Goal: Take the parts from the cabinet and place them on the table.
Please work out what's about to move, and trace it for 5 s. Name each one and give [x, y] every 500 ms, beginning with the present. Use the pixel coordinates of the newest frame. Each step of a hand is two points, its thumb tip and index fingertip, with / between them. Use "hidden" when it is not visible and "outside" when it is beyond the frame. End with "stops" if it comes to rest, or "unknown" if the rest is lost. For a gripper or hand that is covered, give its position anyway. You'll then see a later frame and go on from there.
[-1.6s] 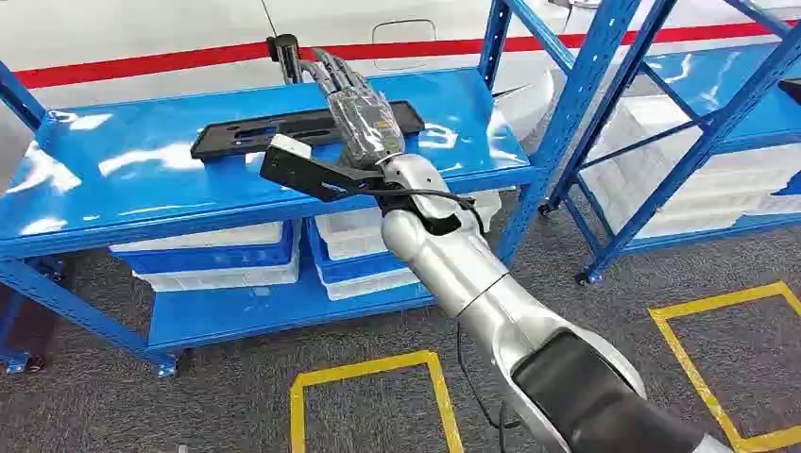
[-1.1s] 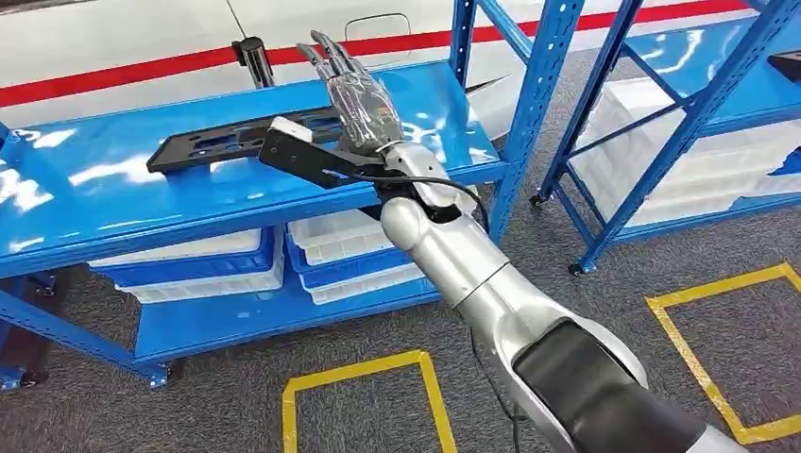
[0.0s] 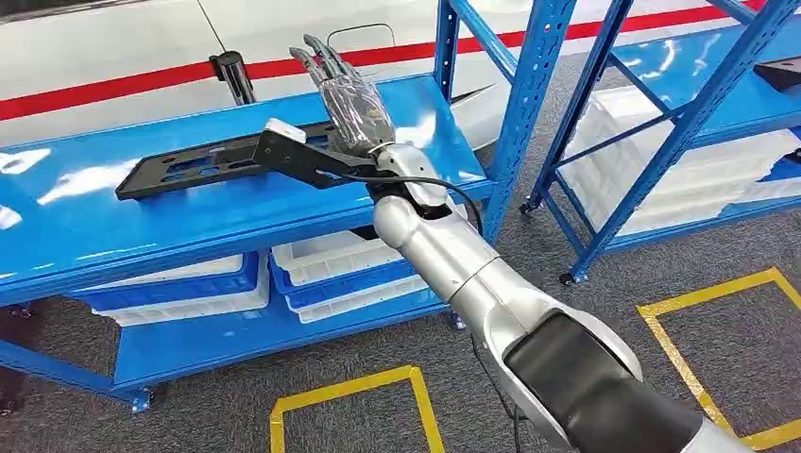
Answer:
black plastic license plate bracket: [237, 158] [232, 169] [226, 184] [218, 207] [211, 229] [216, 245] [222, 256] [232, 259] stops
right robot hand: [320, 126]/[290, 50] [317, 130]/[286, 54] [315, 135]/[284, 58] [313, 141]/[282, 64] [311, 147]/[281, 69] [315, 151]/[285, 74] [307, 182]/[278, 113] [268, 253]/[238, 194] [227, 315]/[180, 246] [233, 318]/[189, 247] [275, 281]/[254, 225]

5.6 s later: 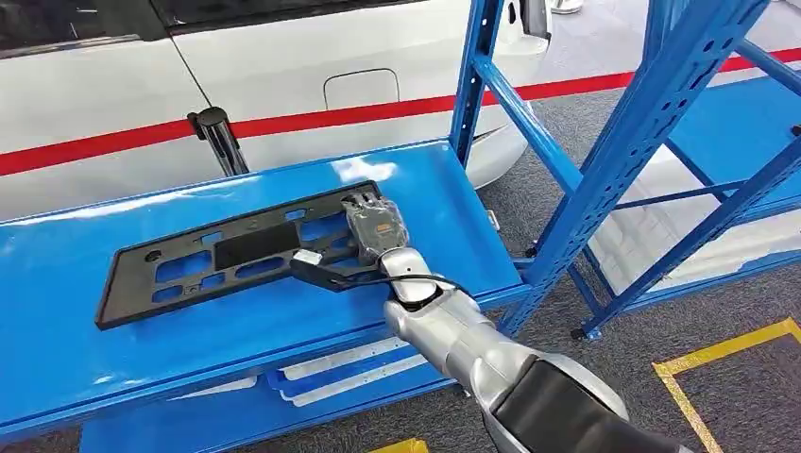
black plastic license plate bracket: [252, 252] [242, 227] [232, 203] [211, 123] [220, 87] [265, 79] [293, 65] [315, 50] [297, 50] [306, 53] [315, 56]
right robot hand: [340, 243]/[344, 201] [341, 238]/[345, 200] [342, 234]/[347, 198] [341, 181]/[339, 155] [364, 154]/[357, 128] [376, 154]/[378, 133] [362, 150]/[381, 130] [343, 143]/[379, 124] [335, 133]/[370, 115] [339, 136]/[375, 119] [343, 140]/[380, 124]

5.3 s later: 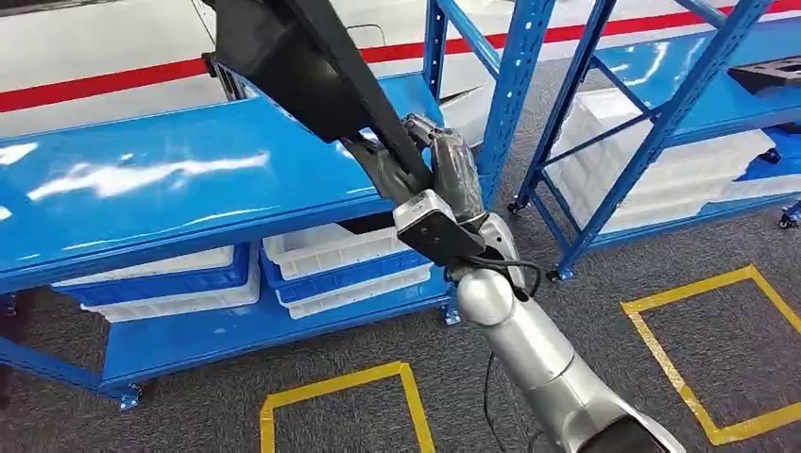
black plastic license plate bracket: [320, 58] [379, 81] [390, 96] [372, 121] [354, 123] [356, 115] [371, 105] [386, 95] [361, 112] [337, 130] [319, 139]
right robot hand: [345, 143]/[383, 126] [393, 175]/[432, 160] [411, 185]/[447, 164] [406, 187]/[441, 165] [404, 184]/[438, 163] [405, 180]/[433, 158] [411, 175]/[432, 147] [417, 169]/[432, 135] [418, 174]/[425, 142] [419, 179]/[418, 149] [418, 181]/[413, 152]

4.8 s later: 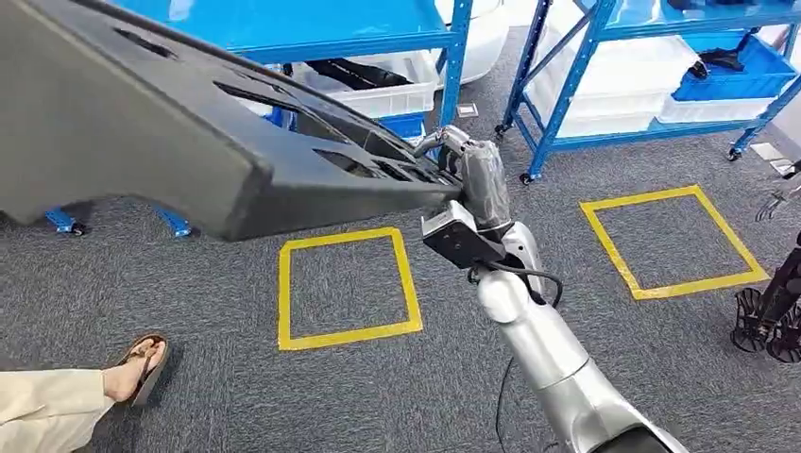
black plastic license plate bracket: [323, 140] [313, 137] [307, 137] [306, 140] [327, 139] [384, 129] [444, 151] [458, 161] [432, 160] [406, 170] [384, 183]
right robot hand: [419, 181]/[414, 153] [415, 180]/[410, 150] [414, 180]/[409, 150] [413, 183]/[408, 153] [418, 191]/[419, 164] [435, 207]/[449, 185] [471, 228]/[491, 206] [473, 232]/[496, 208] [465, 231]/[487, 206] [468, 236]/[482, 211] [469, 242]/[473, 214]
human hand on the left: outside outside outside outside outside outside outside outside [23, 53]/[46, 81] [57, 39]/[78, 66] [116, 17]/[131, 40]
human hand on the right: outside outside outside outside outside [129, 191]/[120, 200] [166, 175]/[158, 183] [231, 159]/[222, 168] outside outside [384, 146]/[377, 154]

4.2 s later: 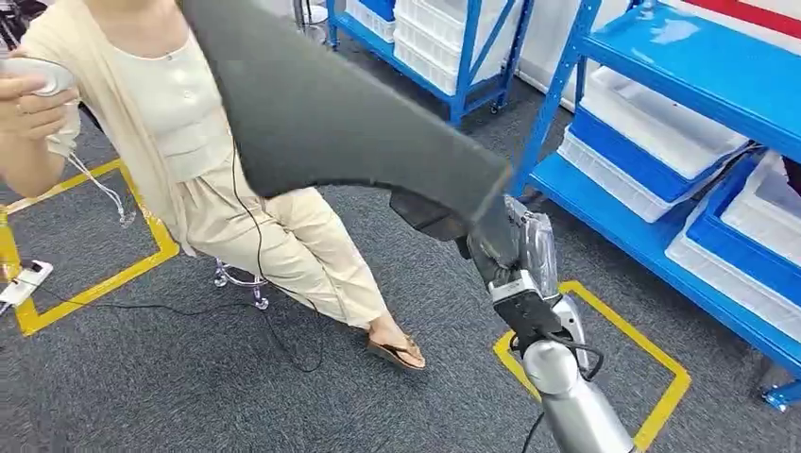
black plastic license plate bracket: [419, 163] [397, 175] [376, 188] [360, 183] [348, 196] [343, 183] [322, 181] [318, 177] [314, 184] [308, 186] [298, 179]
right robot hand: [467, 233]/[488, 209] [468, 238]/[479, 212] [469, 244]/[469, 215] [468, 241]/[467, 209] [458, 233]/[456, 200] [450, 219]/[445, 187] [433, 211]/[428, 178] [433, 213]/[428, 181] [431, 212]/[425, 181] [429, 206]/[423, 176] [423, 199]/[416, 170]
human hand on the left: [23, 53]/[46, 81] [81, 30]/[99, 56] [139, 8]/[153, 30] [159, 0]/[173, 13] [250, 0]/[263, 9] [277, 0]/[289, 4] [357, 0]/[368, 4] [390, 0]/[400, 3] [478, 0]/[488, 5] [547, 0]/[558, 14] [620, 14]/[637, 36]
human hand on the right: outside outside [384, 146]/[377, 154] [411, 151]/[403, 160] [459, 159]/[452, 168] [486, 165]/[479, 174] [531, 181]/[523, 190] [566, 195]/[557, 204] [620, 223]/[610, 232] [663, 250]/[651, 258] [711, 290]/[697, 296]

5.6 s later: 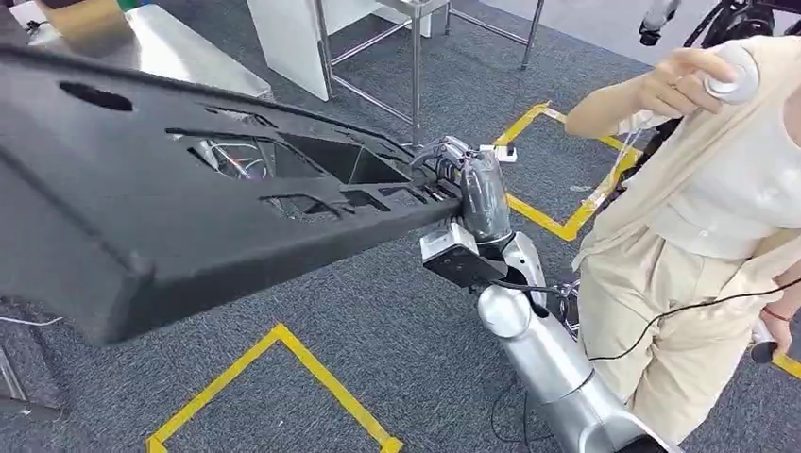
black plastic license plate bracket: [290, 169] [290, 165] [288, 160] [290, 159] [294, 176] [317, 176] [359, 151] [405, 123] [418, 120] [383, 161] [379, 174]
right robot hand: [419, 195]/[412, 165] [422, 198]/[416, 166] [414, 191]/[408, 159] [415, 188]/[410, 155] [421, 199]/[416, 164] [438, 204]/[433, 168] [473, 186]/[469, 154] [514, 160]/[513, 133] [527, 154]/[527, 126] [494, 179]/[493, 144] [492, 188]/[493, 151]
human hand on the left: [716, 49]/[735, 76] [796, 124]/[799, 150] outside outside outside outside outside outside outside outside outside

